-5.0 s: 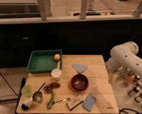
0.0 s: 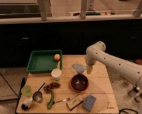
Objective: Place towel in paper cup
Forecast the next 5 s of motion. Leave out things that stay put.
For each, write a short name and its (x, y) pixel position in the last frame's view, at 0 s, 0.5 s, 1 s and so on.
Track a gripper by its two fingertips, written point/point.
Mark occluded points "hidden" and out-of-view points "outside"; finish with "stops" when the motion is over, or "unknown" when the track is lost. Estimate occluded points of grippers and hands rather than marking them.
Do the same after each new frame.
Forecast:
robot gripper: (89, 74)/(88, 69) (88, 74)/(88, 69) (88, 74)/(87, 68) (88, 74)/(87, 68) (88, 74)/(87, 68) (87, 74)/(86, 68) (87, 74)/(86, 68) (87, 74)/(85, 68) (86, 74)/(85, 68) stops

